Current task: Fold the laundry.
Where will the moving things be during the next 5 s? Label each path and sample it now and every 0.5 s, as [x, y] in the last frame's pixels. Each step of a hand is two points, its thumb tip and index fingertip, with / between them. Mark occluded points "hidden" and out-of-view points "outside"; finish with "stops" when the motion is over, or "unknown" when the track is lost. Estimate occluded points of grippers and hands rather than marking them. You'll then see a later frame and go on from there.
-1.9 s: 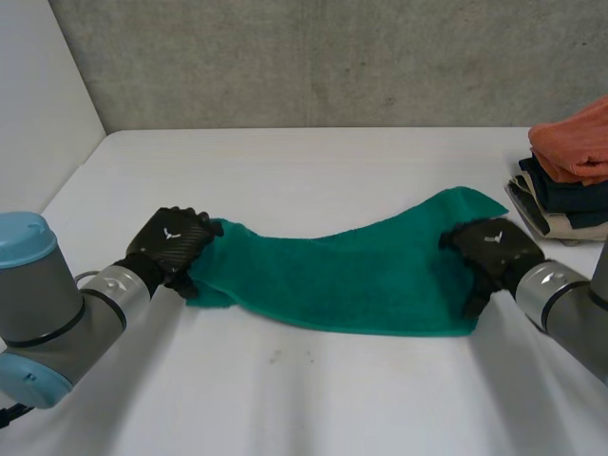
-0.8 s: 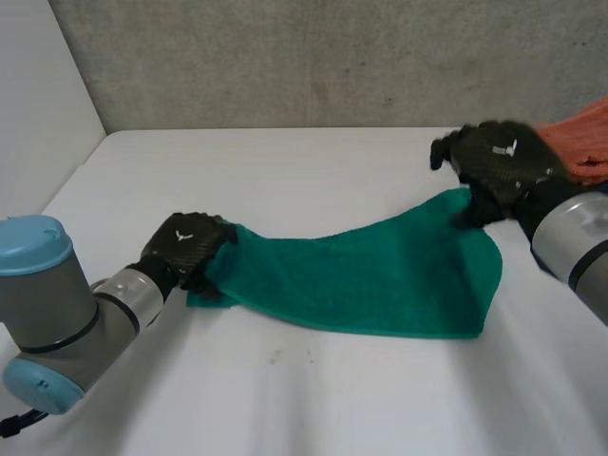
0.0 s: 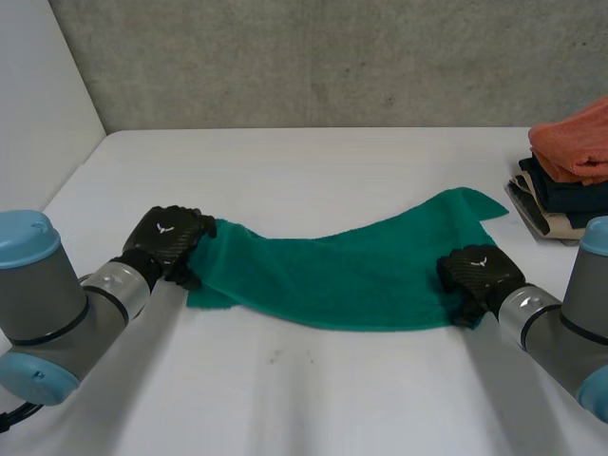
green towel: [351, 272] [350, 263] [349, 262] [348, 261] [347, 255] [333, 199] [329, 181] [339, 224] [344, 239] [337, 264] [329, 296]
left robot hand: [196, 286]/[214, 234] [194, 287]/[212, 234] [187, 281]/[205, 236] [181, 276]/[198, 237] [125, 220]/[143, 171] [152, 125]/[161, 81] [146, 167]/[155, 116] [153, 213]/[161, 165] [155, 225]/[163, 177] [129, 273]/[148, 222] [97, 332]/[129, 279]
right robot hand: [458, 320]/[445, 285] [456, 302]/[447, 269] [461, 294]/[450, 263] [465, 285]/[454, 256] [523, 253]/[486, 214] [494, 157]/[477, 122] [462, 194]/[436, 160] [454, 270]/[438, 213] [485, 327]/[468, 261] [520, 335]/[492, 278] [555, 333]/[513, 289]

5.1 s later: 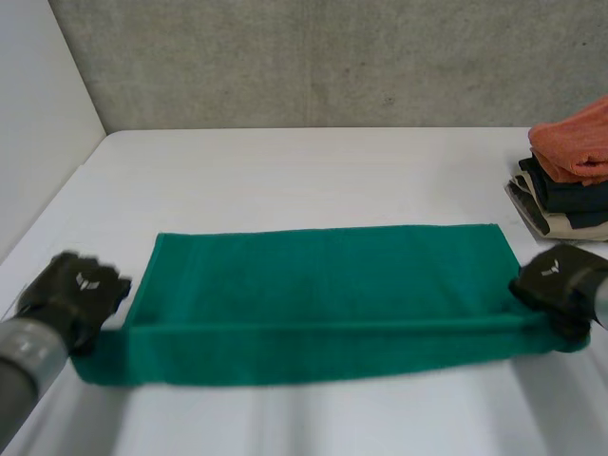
green towel: [328, 302] [340, 276] [340, 276] [319, 279] [297, 282] [275, 285] [283, 287] [291, 289] [309, 296] [315, 298] [276, 296]
left robot hand: [90, 344]/[125, 290] [171, 224]/[181, 177] [178, 239]/[191, 157] [164, 239]/[173, 152] [150, 238]/[154, 148] [136, 237]/[136, 143] [163, 253]/[170, 165] [190, 268]/[204, 186] [273, 320]/[295, 232] [202, 296]/[211, 213] [177, 277]/[180, 183]
right robot hand: [562, 333]/[517, 291] [499, 241]/[467, 192] [507, 265]/[481, 192] [410, 284]/[377, 219] [314, 304]/[272, 246] [217, 323]/[168, 274] [300, 321]/[263, 275] [384, 320]/[357, 276] [421, 333]/[393, 286] [436, 329]/[409, 283] [237, 356]/[200, 331]

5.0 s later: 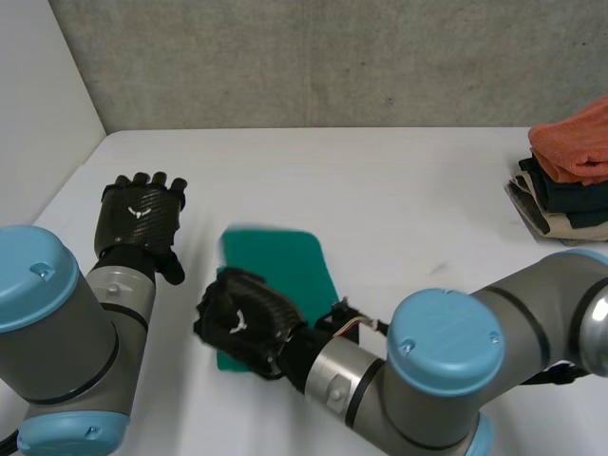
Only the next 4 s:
green towel: [276, 296] [277, 303] [277, 309] [271, 305] [264, 301] [261, 269] [391, 171] [510, 145] [581, 130]
left robot hand: [177, 277]/[180, 183] [205, 302]/[214, 212] [233, 326]/[248, 240] [255, 297]/[290, 202] [276, 269]/[333, 164] [275, 256]/[329, 154] [259, 223]/[305, 114] [259, 226]/[304, 118] [259, 228]/[303, 120]
right robot hand: [237, 356]/[200, 331] [288, 332]/[249, 282] [338, 307]/[298, 234] [318, 330]/[278, 261] [297, 352]/[257, 289] [290, 297]/[258, 254] [418, 162]/[392, 116] outside outside

